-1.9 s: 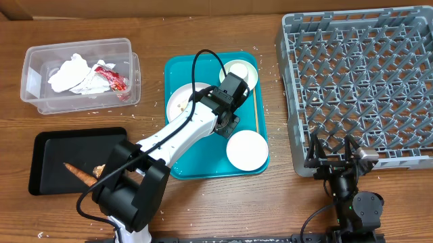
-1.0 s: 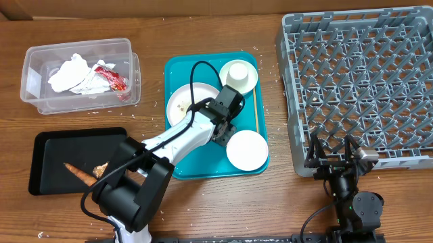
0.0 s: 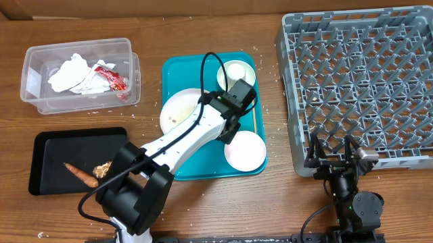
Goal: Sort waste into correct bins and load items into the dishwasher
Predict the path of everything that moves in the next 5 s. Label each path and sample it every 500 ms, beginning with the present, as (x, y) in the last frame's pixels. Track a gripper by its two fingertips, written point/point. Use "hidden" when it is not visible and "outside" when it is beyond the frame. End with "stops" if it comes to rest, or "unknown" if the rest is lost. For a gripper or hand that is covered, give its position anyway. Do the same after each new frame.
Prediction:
large white plate: (190, 116) (160, 120) (116, 119) (93, 125) (93, 134) (95, 134) (94, 133) (89, 131) (88, 129) (87, 126) (88, 123)
white rice: (191, 119) (165, 124) (124, 129) (102, 139) (98, 151) (97, 153) (95, 153) (91, 154) stops
robot's left gripper: (214, 128)/(214, 128) (192, 127)/(192, 128) (150, 108)/(150, 108) (121, 101)/(121, 101) (122, 111)/(123, 111) (112, 110)/(112, 110) (107, 109)/(107, 109) (97, 108)/(97, 108) (87, 111)/(87, 111) (86, 110)/(86, 109) (90, 109)/(90, 108)

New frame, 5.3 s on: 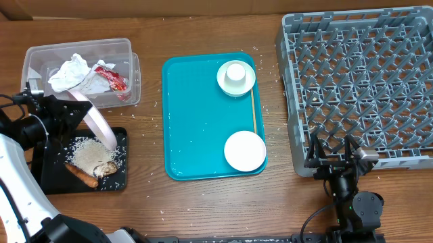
large white plate: (92, 121) (94, 122) (92, 129) (93, 132) (121, 116) (158, 102) (181, 102) (191, 105) (196, 115) stops
robot's left gripper: (90, 104)/(90, 104) (90, 105)/(90, 105) (91, 109)/(91, 109) (95, 119)/(95, 118) (132, 105)/(133, 105) (196, 106)/(197, 106) (207, 105)/(207, 105) (217, 109)/(219, 109) (209, 109)/(225, 113) (185, 87)/(217, 90) (99, 96)/(133, 77)

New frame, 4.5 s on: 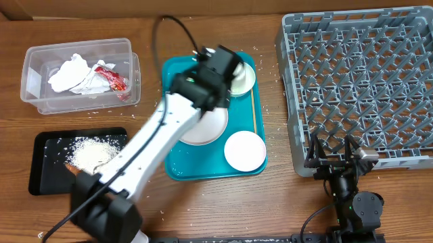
pale pink bowl: (245, 151) (245, 151) (245, 151) (245, 151) (245, 151) (245, 151) (245, 151) (245, 151) (245, 149) (251, 131) (271, 92)
robot's left gripper: (185, 87)/(217, 90) (99, 96)/(133, 77) (58, 118)/(85, 90) (70, 109)/(93, 79) (76, 102)/(96, 71) (70, 105)/(89, 73) stops
robot's right gripper: (313, 135)/(346, 136) (313, 135)/(346, 135) (314, 135)/(347, 135) (320, 134)/(351, 125) (339, 149)/(373, 129) (299, 80)/(336, 55) (223, 99)/(244, 87) (208, 127)/(239, 124) (218, 133)/(247, 136) (230, 142)/(230, 142) (256, 81)/(256, 81)

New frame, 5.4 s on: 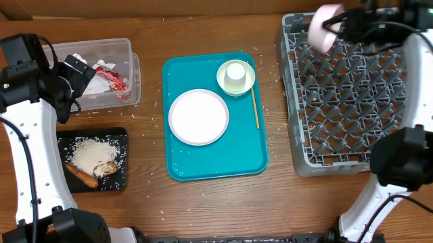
pale pink bowl: (325, 28) (328, 36) (347, 52) (350, 70) stops
small white cup: (235, 74) (235, 74) (235, 74) (235, 74) (235, 74) (235, 74) (235, 74) (235, 74) (235, 74) (274, 57) (345, 40)
robot's right gripper: (325, 24)/(325, 24) (334, 34)/(334, 34) (356, 50)/(357, 52) (384, 49)/(390, 63) (293, 31)/(319, 40) (229, 57)/(260, 57) (225, 65)/(255, 66) (223, 71)/(252, 72) (227, 78)/(247, 78) (234, 58)/(253, 59) (367, 27)/(387, 38)

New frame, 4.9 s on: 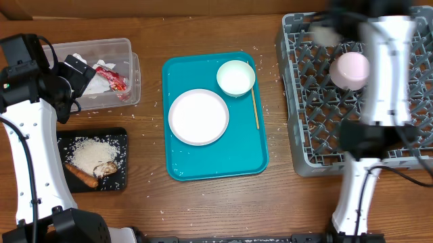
small white cup: (325, 34) (421, 63) (410, 88) stops
greenish white bowl: (236, 78) (236, 78) (236, 78) (236, 78) (236, 78) (237, 81) (238, 85) (249, 79) (302, 34) (361, 18) (368, 23)
robot's right gripper: (334, 24)/(355, 33) (424, 50)/outside (406, 60)/(430, 85) (295, 30)/(322, 44) (209, 53)/(240, 56) (212, 77)/(237, 80) (212, 82)/(223, 83) (222, 81)/(222, 81) (279, 12)/(279, 12) outside (374, 12)/(374, 12)

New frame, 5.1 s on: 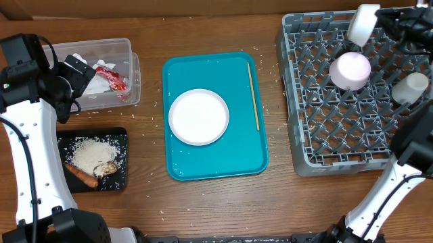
greenish white bowl: (363, 25) (382, 20) (382, 19) (382, 19) (382, 19) hidden hidden hidden (385, 18) stops
robot's right gripper: (380, 13)/(380, 14) (397, 20)/(396, 22) (394, 17)/(396, 31) outside (361, 11)/(395, 17) (357, 27)/(377, 30) (365, 32)/(368, 33) (364, 33)/(364, 33) (388, 13)/(388, 13) outside/(406, 1) (357, 23)/(379, 30)

